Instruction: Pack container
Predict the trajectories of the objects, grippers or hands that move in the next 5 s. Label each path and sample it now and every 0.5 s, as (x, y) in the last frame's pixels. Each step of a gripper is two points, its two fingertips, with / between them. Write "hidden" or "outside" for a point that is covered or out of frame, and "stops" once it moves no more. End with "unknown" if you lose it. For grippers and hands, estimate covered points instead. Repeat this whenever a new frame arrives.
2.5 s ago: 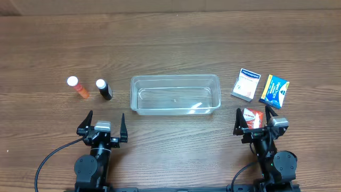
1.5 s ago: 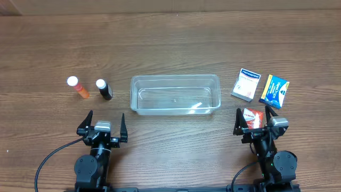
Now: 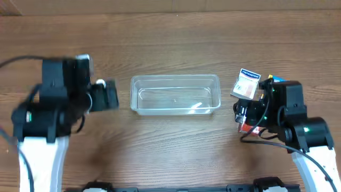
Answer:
dark bottle with white cap: (104, 90) (104, 90) (104, 90) (104, 90) hidden (151, 93) (144, 91) stops
orange tube with white cap: hidden (78, 87) (78, 87) (78, 87) hidden (78, 87) (78, 87) (78, 87) (78, 87) (83, 85) (107, 75)
robot's left gripper: (82, 96)/(115, 91) (85, 85)/(111, 78) (97, 92)/(109, 89) (99, 88)/(105, 87) (122, 73)/(130, 72) (147, 89)/(153, 89) (138, 87)/(148, 86) (114, 74)/(138, 71) (59, 89)/(84, 77) (75, 88)/(82, 85) (102, 82)/(110, 80)

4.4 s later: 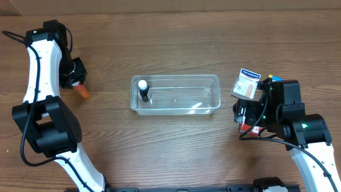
orange tube with white cap: (78, 87) (102, 75) (131, 96) (137, 101) stops
white Hansaplast box: (246, 85) (246, 85) (246, 85) (246, 85) (246, 85) (246, 85) (246, 83) (234, 73) (203, 92) (197, 96) (196, 96)
robot's left gripper: (74, 88)/(82, 84) (87, 83)/(94, 80) (135, 104)/(142, 103) (132, 103)/(143, 102) (111, 81)/(138, 77) (85, 85)/(116, 74) stops
robot's right gripper: (234, 113)/(262, 114) (234, 113)/(262, 114) (234, 113)/(262, 114) (234, 113)/(262, 114) (242, 95)/(272, 99) (239, 81)/(263, 88) (238, 90)/(256, 95) (218, 73)/(239, 72) (198, 100)/(217, 97) (195, 96)/(216, 93) (209, 77)/(237, 77)

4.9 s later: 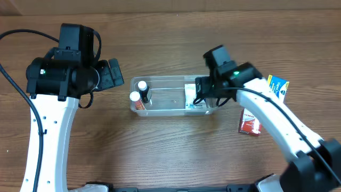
blue and yellow VapoDrops box: (275, 91) (275, 91) (274, 92) (250, 71) (208, 72) (169, 94) (172, 97) stops
red and white box: (251, 122) (251, 122) (251, 122) (251, 122) (251, 122) hidden (251, 122) (251, 122) (251, 122) (254, 122) (237, 111)
robot's right gripper: (199, 94)/(221, 92) (270, 79)/(294, 90) (261, 91)/(281, 100) (258, 91)/(274, 98) (171, 86)/(191, 80) (161, 101)/(179, 98) (168, 97)/(194, 93) (262, 94)/(290, 106) (242, 116)/(266, 123) (241, 124)/(264, 131) (244, 125)/(261, 132)

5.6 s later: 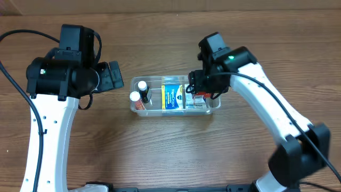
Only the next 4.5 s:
red and white box: (201, 86) (200, 96) stops
robot's left gripper: (86, 88)/(117, 78) (86, 88)/(117, 78) (82, 92)/(117, 86) (77, 135)/(110, 128) (77, 135)/(110, 128) (77, 136)/(111, 128) (77, 136)/(111, 128) (94, 119)/(122, 119) (95, 113)/(124, 115) (95, 113)/(124, 115)
robot's right gripper: (192, 93)/(210, 91) (188, 90)/(214, 88) (238, 68)/(270, 70) (245, 131)/(275, 132) (245, 127)/(274, 126) (239, 110)/(267, 108) stops

